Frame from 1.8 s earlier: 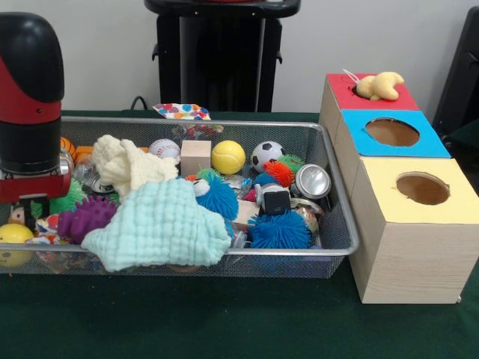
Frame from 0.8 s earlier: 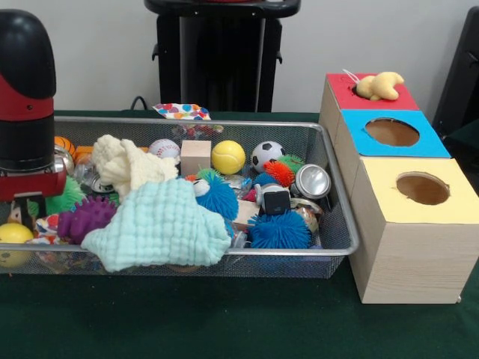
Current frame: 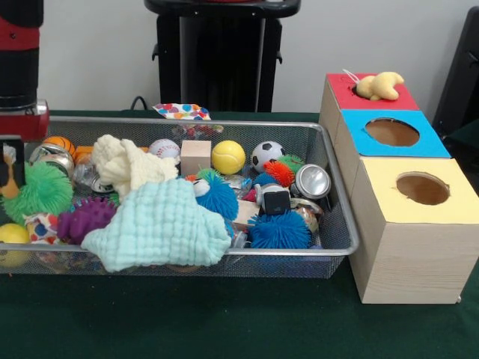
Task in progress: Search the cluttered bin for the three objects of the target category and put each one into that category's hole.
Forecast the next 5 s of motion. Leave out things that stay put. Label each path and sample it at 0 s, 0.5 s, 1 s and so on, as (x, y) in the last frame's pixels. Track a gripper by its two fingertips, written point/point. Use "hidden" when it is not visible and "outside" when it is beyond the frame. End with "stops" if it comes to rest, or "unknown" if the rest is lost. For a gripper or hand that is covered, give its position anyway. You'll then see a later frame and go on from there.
brown plush monkey: (3, 177) (33, 152) (74, 123) (118, 103) (152, 110) (191, 126) (220, 139) (204, 151) (176, 159) stops
green spiky ball with eyes: (37, 194) (70, 173) (112, 145) (156, 123) (190, 130) (225, 146) (251, 154) (248, 162) (238, 167) stops
gripper: (8, 191)/(8, 191) (25, 172)/(25, 172) (85, 130)/(85, 130) (124, 110)/(124, 110) (164, 121)/(164, 121) (202, 135)/(202, 135) (234, 145)/(234, 145) (250, 150)/(229, 159) (247, 153)/(222, 163) (214, 159)/(188, 167) (165, 165)/(138, 171)

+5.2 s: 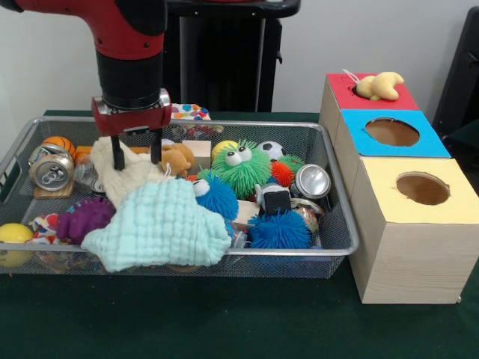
brown plush monkey: (176, 159) (176, 159) (176, 159) (174, 163) (166, 164) (185, 156) (201, 159) (216, 155) (220, 151) (229, 111) (251, 76)
cream cloth: (129, 171) (129, 170) (132, 168) (129, 171) (130, 172) (141, 169) (147, 166) (144, 167) stops
gripper: (150, 165)/(124, 170) (150, 149)/(125, 154) (168, 134)/(143, 140) (164, 165)/(139, 170) (167, 186)/(141, 190) (181, 178)/(156, 182) (201, 167)/(177, 172) (208, 167)/(201, 168) (208, 163)/(208, 163) (214, 127)/(214, 127) (230, 87)/(230, 87)

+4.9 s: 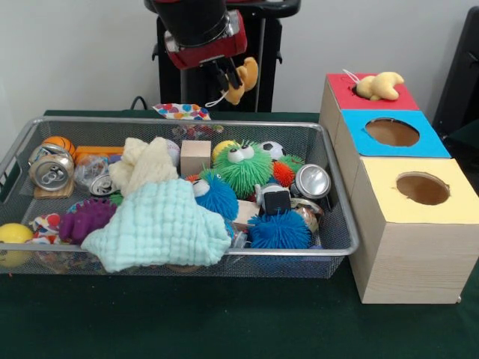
brown plush monkey: (240, 81) (296, 57) (339, 52) (362, 47) (403, 35) (416, 42) (398, 66) (387, 72) (384, 71) (376, 73) (366, 79)
gripper: (226, 91)/(226, 91) (281, 67)/(281, 67) (323, 64)/(323, 64) (343, 60)/(343, 60) (383, 47)/(383, 47) (401, 50)/(401, 50) (381, 77)/(381, 77) (370, 82)/(370, 82) (369, 79)/(369, 79) (363, 82)/(363, 82) (350, 94)/(350, 94)

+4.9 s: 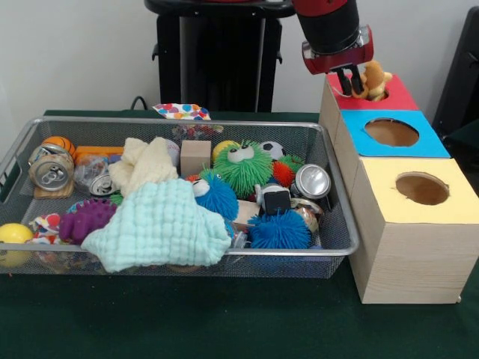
brown plush monkey: (366, 79) (367, 79) (367, 79) (362, 72) (359, 71) (359, 73) (363, 79) (368, 84) (370, 86) (368, 84) (367, 82)
gripper: (349, 94)/(349, 94) (350, 94)/(350, 94) (350, 92)/(350, 92) (345, 83)/(345, 83) (340, 83)/(340, 83) (342, 86)/(342, 86) (344, 94)/(344, 94) (350, 99)/(350, 99) (350, 100)/(350, 100) (349, 100)/(349, 100) (348, 96)/(348, 96)

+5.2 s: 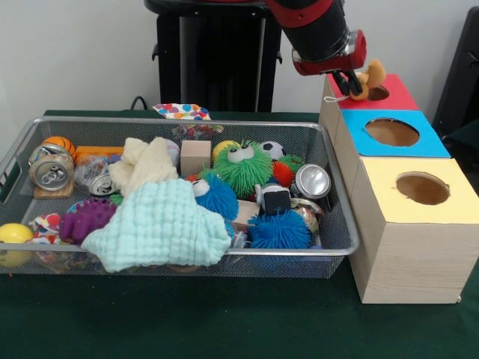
brown plush monkey: (367, 80) (367, 79) (379, 81) (391, 79) (388, 77) (377, 79) (376, 80) (377, 80) (377, 80) (372, 83) (373, 84)
gripper: (348, 94)/(348, 94) (348, 93)/(348, 93) (361, 94)/(361, 94) (374, 94)/(374, 94) (367, 91)/(367, 91) (356, 93)/(356, 93) (361, 93)/(356, 94) (364, 92)/(356, 94) (364, 92)/(356, 94) (355, 95)/(345, 97) (339, 100)/(313, 105)

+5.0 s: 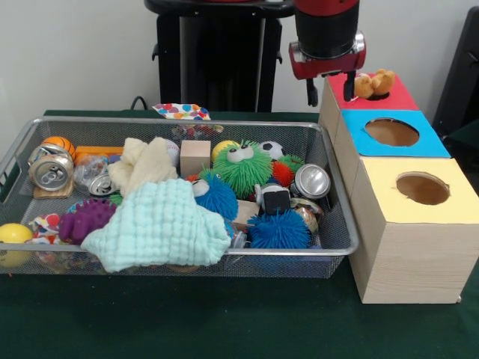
gripper: (337, 100)/(320, 104) (332, 102)/(307, 106) (338, 90)/(318, 94) (344, 70)/(344, 70) (367, 37)/(367, 37) (391, 37)/(391, 37) (378, 65)/(378, 65) (370, 72)/(370, 72) (371, 82)/(371, 82) (369, 102)/(369, 102) (356, 112)/(356, 112)

